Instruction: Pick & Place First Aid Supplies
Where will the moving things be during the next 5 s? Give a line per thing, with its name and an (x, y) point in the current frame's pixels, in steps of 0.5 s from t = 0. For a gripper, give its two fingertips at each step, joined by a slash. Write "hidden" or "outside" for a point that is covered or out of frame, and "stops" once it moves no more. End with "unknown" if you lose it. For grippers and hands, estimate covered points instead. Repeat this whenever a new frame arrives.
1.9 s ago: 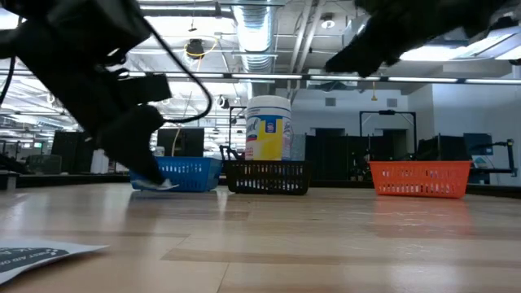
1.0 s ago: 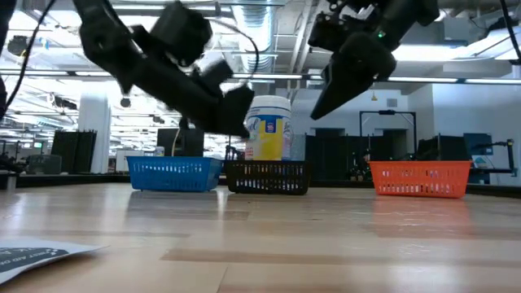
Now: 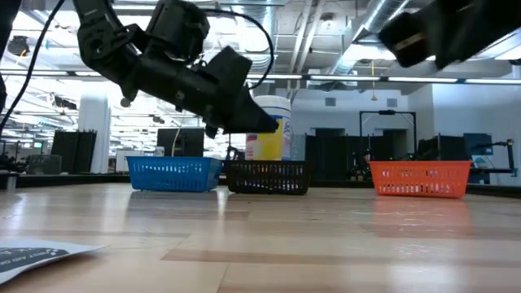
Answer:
long white bandage packet: hidden hidden hidden hidden hidden (484, 168) (423, 148) (348, 123) (306, 112) (296, 111) (300, 108)
robot's left gripper: (274, 130)/(277, 128) (276, 115)/(279, 111) (275, 117)/(278, 114) (274, 120)/(277, 117) (274, 121)/(277, 118) (274, 121)/(277, 118) (286, 94)/(288, 88) (280, 102)/(286, 95) (282, 97)/(287, 89) (279, 99)/(285, 92) (280, 99)/(283, 96)
robot's right gripper: (441, 65)/(426, 71) outside outside outside outside outside (354, 104)/(354, 104) (317, 118)/(317, 117) (288, 107)/(288, 107) (286, 105)/(286, 105) (294, 97)/(294, 97)

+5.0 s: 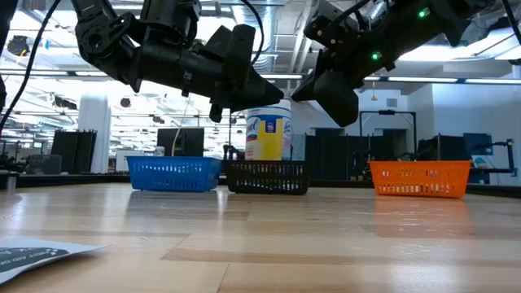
robot's left gripper: (280, 99)/(283, 96) (279, 101)/(284, 94) (277, 110)/(285, 99) (278, 110)/(285, 100) (282, 106)/(284, 102) (283, 105)/(283, 104) (285, 101)/(285, 101) stops
robot's right gripper: (294, 97)/(294, 97) (297, 105)/(297, 105) (299, 99)/(299, 99) (294, 100)/(294, 100) (292, 100)/(292, 100) (293, 104)/(293, 97) (286, 102)/(288, 98) (284, 107)/(285, 106) (289, 113)/(289, 112) stops

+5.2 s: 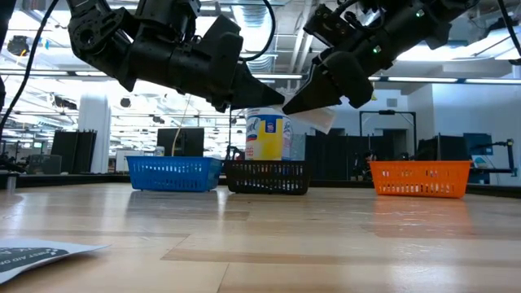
long white bandage packet: (304, 111) (308, 99) (304, 99) (263, 97) (189, 122) (169, 151) (164, 169) (158, 186) (156, 193) (163, 179) (179, 146)
robot's left gripper: (283, 100)/(284, 100) (285, 93)/(285, 92) (286, 92)/(286, 92) (251, 90)/(251, 90) (176, 97)/(176, 97) (172, 131)/(176, 131) (198, 103)/(202, 101) (194, 126)/(197, 124) (158, 160)/(160, 158) (157, 193)/(161, 194) (165, 200)/(166, 200)
robot's right gripper: (285, 112)/(285, 110) (278, 106)/(278, 106) (283, 114)/(283, 113) (296, 132)/(295, 130) (296, 132)/(295, 130) stops

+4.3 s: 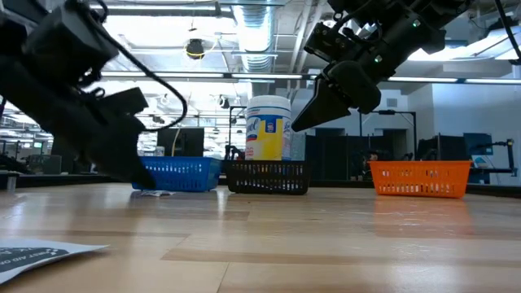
long white bandage packet: (156, 193) (172, 159) (188, 126) (188, 112) hidden hidden hidden hidden hidden hidden hidden
robot's left gripper: (153, 185)/(155, 186) (156, 202)/(157, 203) (205, 152)/(205, 152) (189, 98)/(191, 98) (177, 141)/(182, 140) (178, 150)/(182, 149) (171, 161)/(175, 161) (209, 113)/(211, 108) (211, 96)/(211, 91) (209, 93)/(210, 87) (206, 88)/(206, 81)
robot's right gripper: (293, 129)/(293, 127) (293, 129)/(293, 127) (289, 123)/(289, 122) (289, 123)/(289, 122) (288, 122)/(289, 122) (288, 122)/(289, 122) (288, 123)/(289, 122) (294, 107)/(290, 108) (500, 121)/(468, 125) outside outside

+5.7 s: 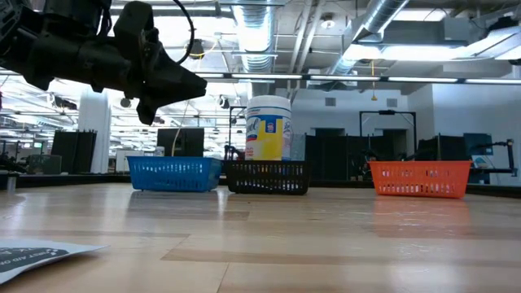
square white printed packet: hidden hidden (400, 208) (400, 208) (399, 207) (390, 205) (357, 203) stops
robot's right gripper: outside outside (364, 175)/(348, 174) (394, 191)/(384, 191) (396, 199)/(391, 200) (396, 219)/(394, 218) (316, 157)/(316, 157) (367, 165)/(367, 165) (392, 164)/(392, 164) (391, 140)/(391, 140) (363, 152)/(362, 153)

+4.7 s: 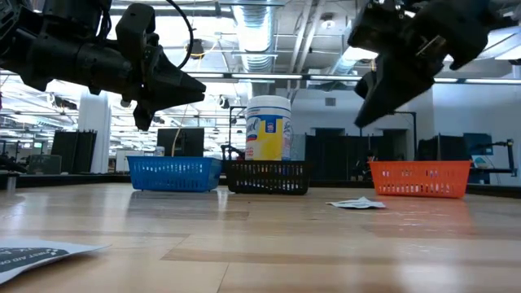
square white printed packet: (357, 203) (354, 204) (350, 204) (349, 204) (351, 204) (352, 203) (322, 187) (289, 155) hidden hidden hidden
robot's right gripper: (358, 126)/(358, 126) (373, 192)/(370, 192) (365, 195)/(361, 197) (349, 186)/(346, 189) (353, 210)/(350, 209) (349, 202)/(348, 202) (339, 188)/(339, 188) (280, 123)/(280, 123) (281, 131)/(281, 131) (294, 130)/(295, 129) (415, 38)/(399, 48)

